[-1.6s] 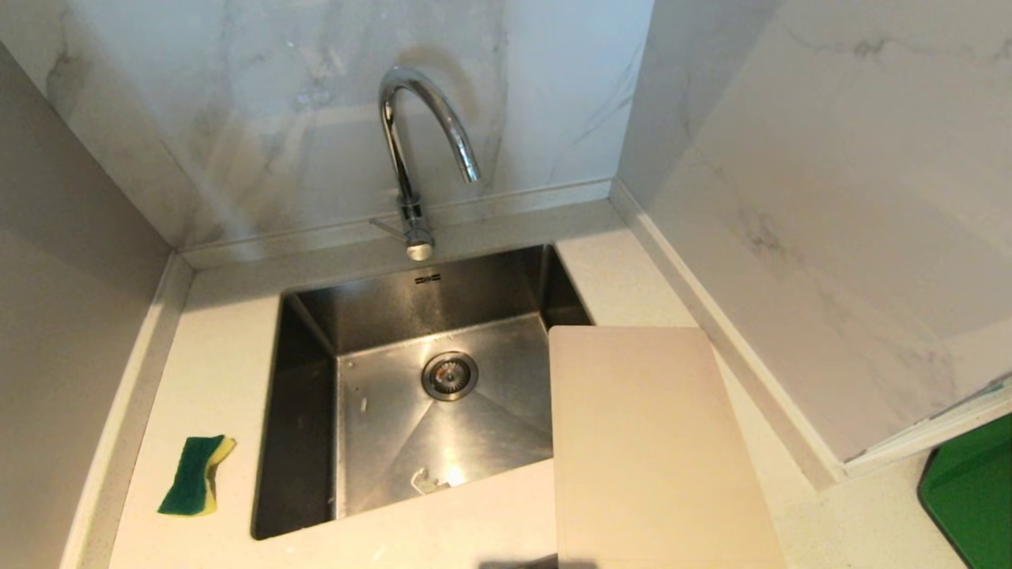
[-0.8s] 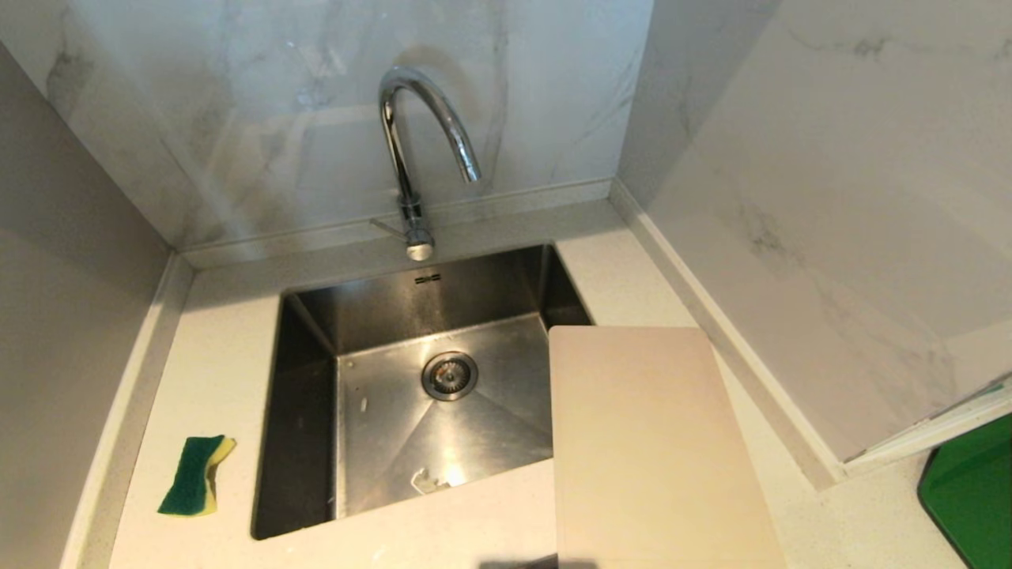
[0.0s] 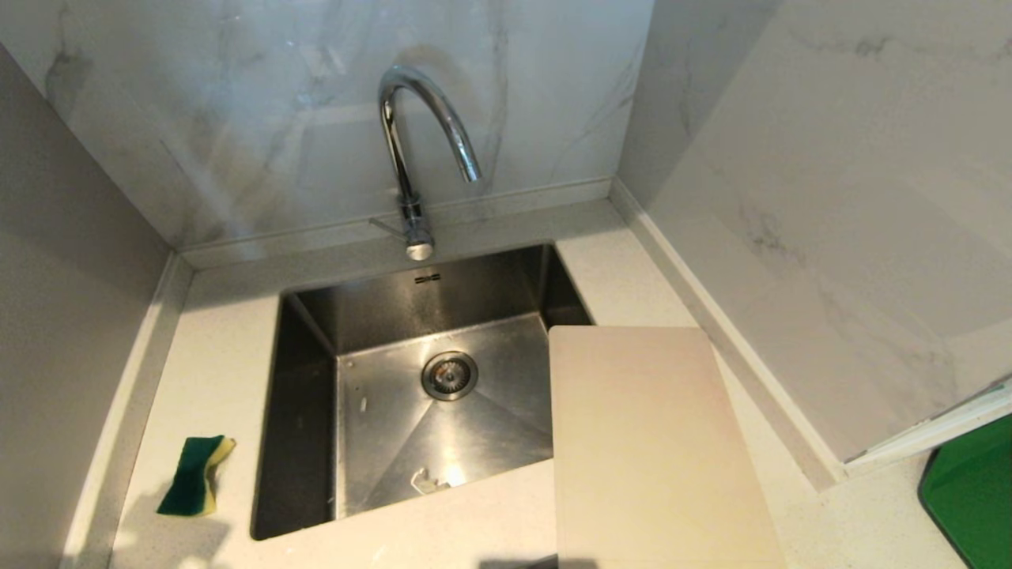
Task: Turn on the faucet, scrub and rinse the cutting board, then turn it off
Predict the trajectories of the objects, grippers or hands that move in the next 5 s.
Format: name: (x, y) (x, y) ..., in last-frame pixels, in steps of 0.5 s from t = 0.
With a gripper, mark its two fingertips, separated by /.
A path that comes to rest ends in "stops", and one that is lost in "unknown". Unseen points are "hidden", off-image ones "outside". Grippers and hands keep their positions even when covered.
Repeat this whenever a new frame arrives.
robot's left gripper: outside outside outside (120, 162)/(122, 162) (288, 183)/(290, 184) (354, 206)/(356, 206) (375, 216)/(376, 216) (382, 215)/(383, 214) (384, 208)/(385, 208) (386, 213)/(387, 212) (384, 219)/(385, 218)

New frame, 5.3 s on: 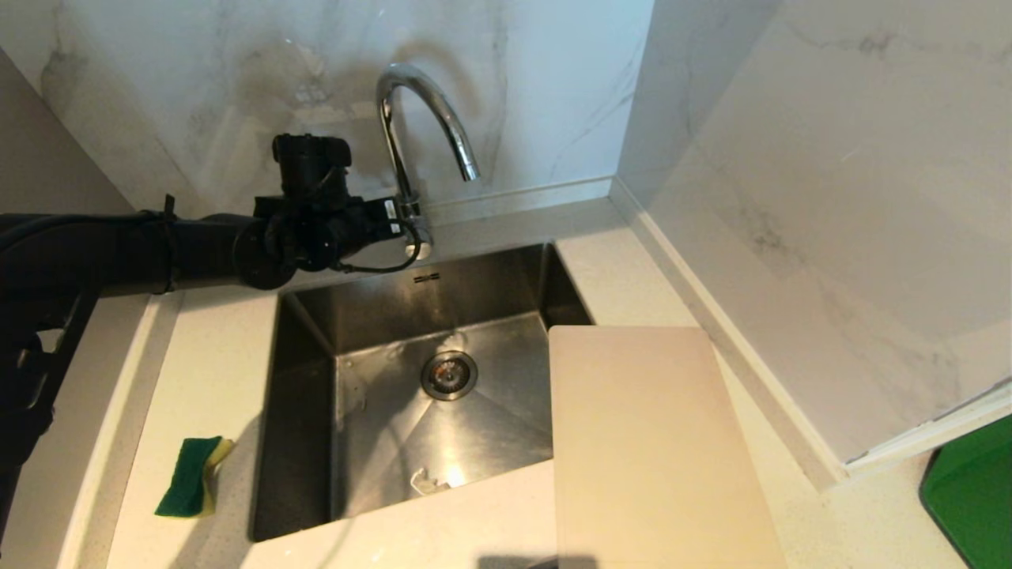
robot's left gripper: (367, 218)/(395, 213) (332, 212)/(387, 202) (338, 217)/(399, 200) (344, 236)/(406, 220) (338, 243)/(401, 228) (337, 246)/(399, 231) (335, 250)/(399, 234) (336, 252)/(399, 235) (340, 241)/(402, 221) (327, 237)/(388, 210) (330, 250)/(389, 222)

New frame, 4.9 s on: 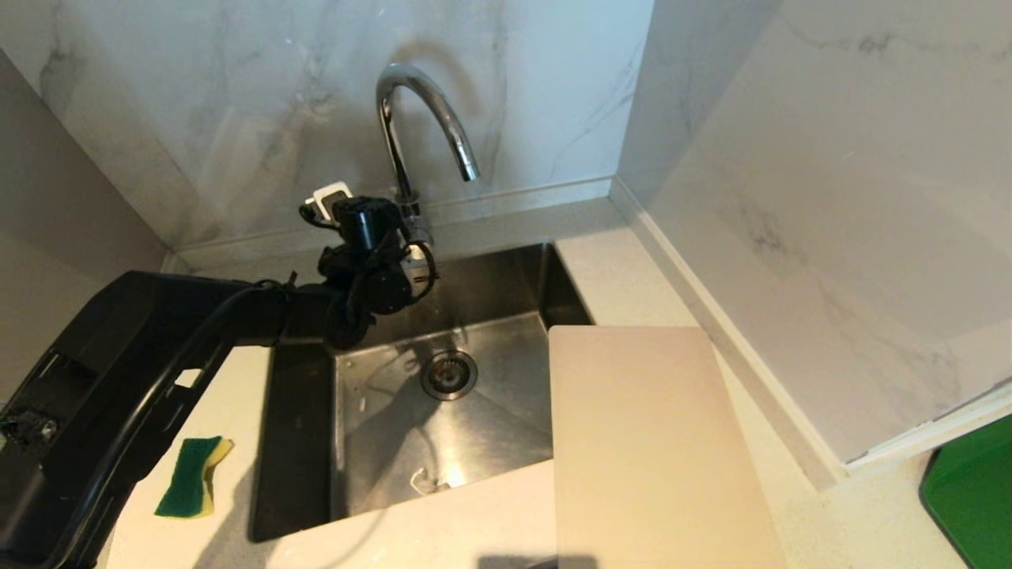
robot's left gripper: (328, 248)/(388, 220) (328, 256)/(386, 227) (326, 267)/(383, 235) (330, 277)/(386, 243) (332, 276)/(389, 242) (326, 259)/(385, 223) (314, 220)/(378, 181) (275, 198)/(352, 164) (233, 247)/(283, 239) (252, 319)/(254, 319) (204, 416)/(206, 416)

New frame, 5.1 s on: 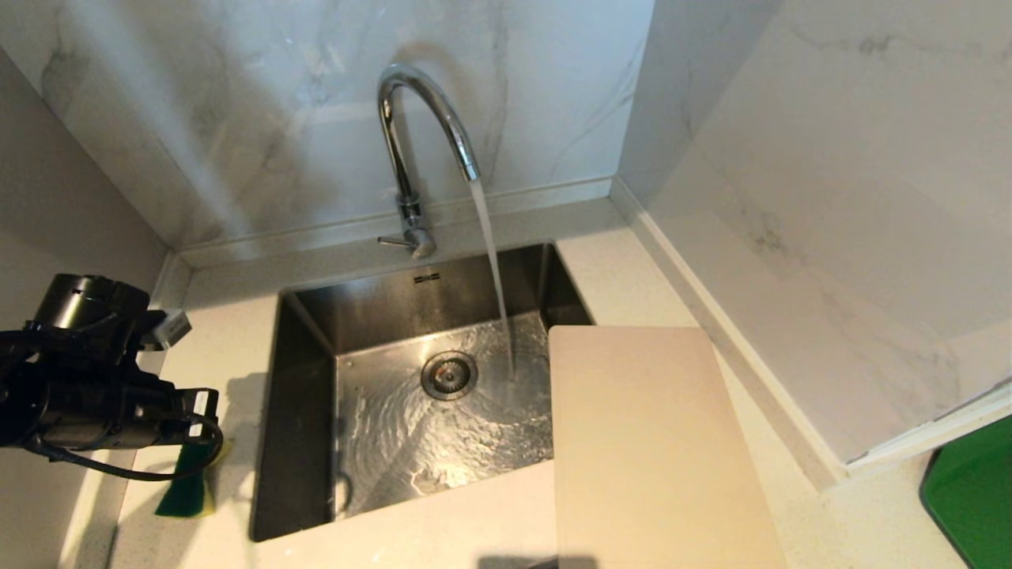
green and yellow sponge: (196, 476) (196, 476) (196, 476) (196, 476) (196, 476) (196, 476) (196, 476) (199, 477) (204, 463) (191, 439) (173, 413)
robot's left gripper: (200, 429)/(202, 428) (170, 471)/(172, 471) (160, 472)/(181, 470) (141, 477)/(209, 468) (135, 482)/(218, 469) (140, 494)/(226, 477) (161, 490)/(217, 478) (194, 483)/(197, 482) (198, 467)/(201, 466) (195, 444)/(198, 444) (170, 418)/(173, 417)

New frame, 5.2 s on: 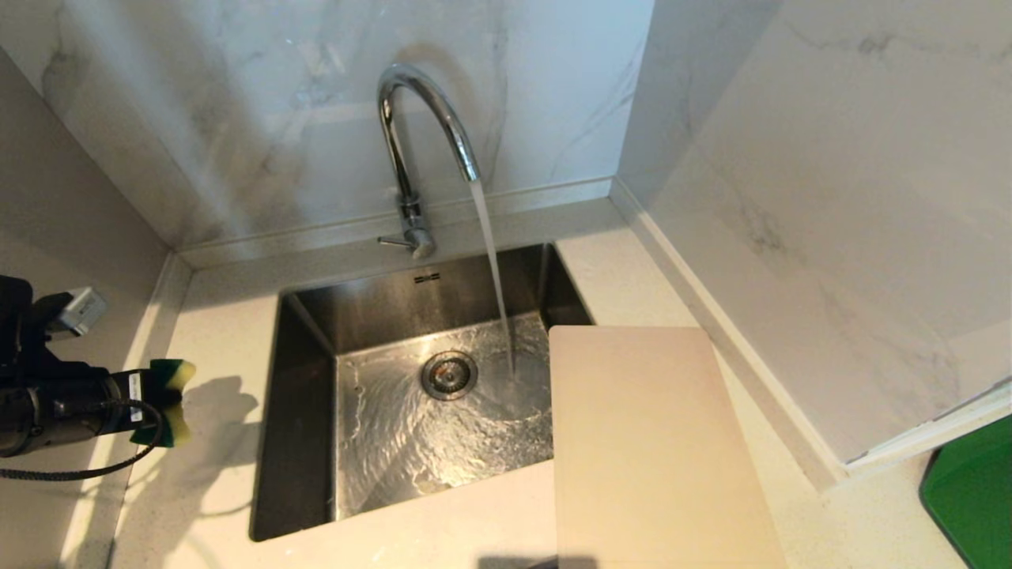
green and yellow sponge: (163, 401) (128, 355) (10, 316) hidden hidden hidden hidden hidden hidden hidden hidden
robot's left gripper: (161, 405)/(164, 404) (126, 356)/(129, 356) outside outside stops

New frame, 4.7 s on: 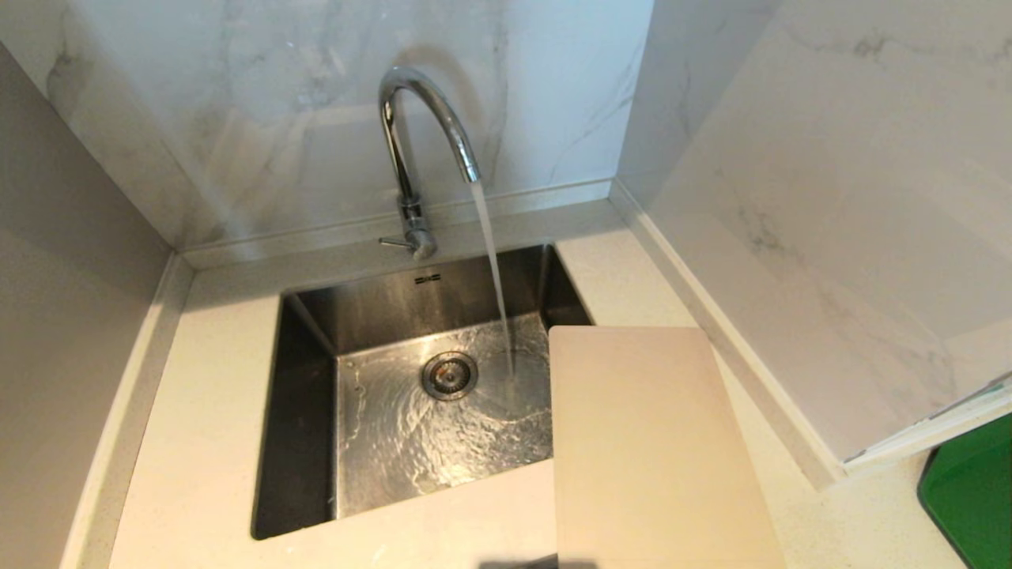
robot's right gripper: outside outside outside outside outside outside outside outside outside (999, 399)/(1000, 398) (902, 512)/(904, 511)

